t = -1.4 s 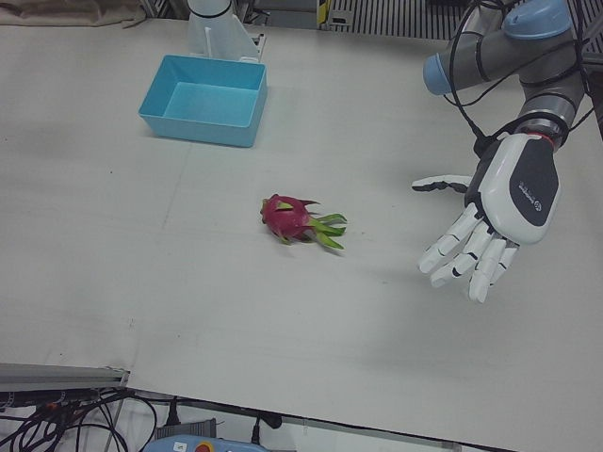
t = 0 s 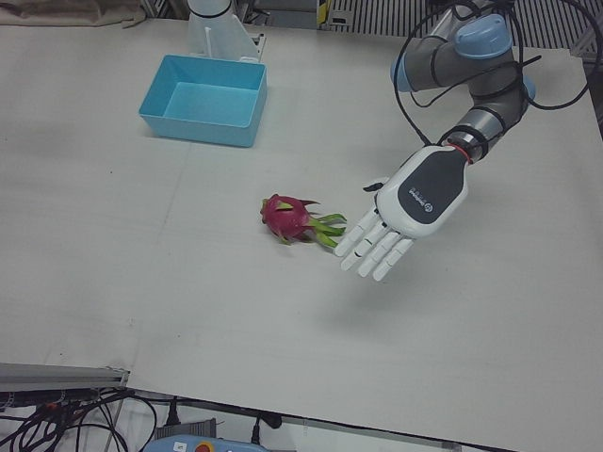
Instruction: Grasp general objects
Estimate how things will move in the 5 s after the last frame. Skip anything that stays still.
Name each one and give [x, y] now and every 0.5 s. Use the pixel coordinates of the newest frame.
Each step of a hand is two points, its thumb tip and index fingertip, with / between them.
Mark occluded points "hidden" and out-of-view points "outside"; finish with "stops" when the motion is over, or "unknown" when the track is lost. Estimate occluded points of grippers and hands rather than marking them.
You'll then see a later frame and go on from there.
pink dragon fruit: [300, 220] [300, 220] [300, 220] [300, 220] [300, 220] [300, 219] [300, 218] [267, 194] [231, 168] [202, 142] [200, 122]
white five-fingered robot hand: [364, 189]/[336, 253] [339, 187]/[304, 243] [315, 186]/[272, 232] [307, 190]/[263, 236] [302, 195]/[258, 244] [298, 198]/[265, 242] [295, 200]/[278, 235] [262, 179]/[246, 210] [224, 154]/[208, 183] [195, 130]/[178, 157] [192, 111]/[176, 136]

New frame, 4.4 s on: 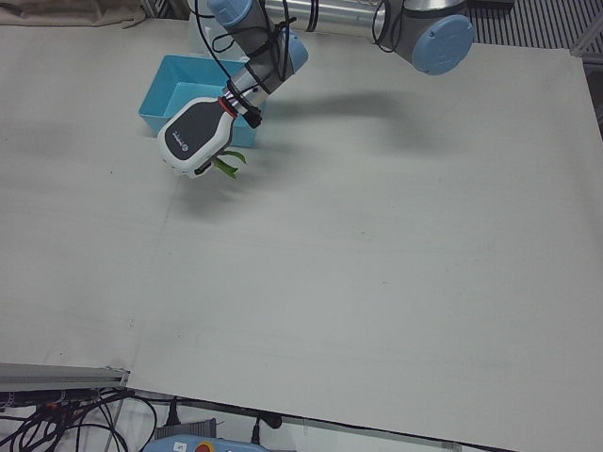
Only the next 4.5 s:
pink dragon fruit: [203, 147] [202, 125] [193, 113] [183, 101] [187, 97] [191, 94] [200, 95] [211, 97] [221, 98] [222, 99]
white five-fingered robot hand: [195, 135]/[178, 162] [194, 113]/[178, 139] [185, 101]/[169, 127] [176, 89]/[159, 115] [174, 86]/[146, 114] [172, 84]/[133, 114] [161, 105]/[112, 140] [150, 129]/[89, 168] [139, 152]/[67, 197] [307, 207]/[272, 299]

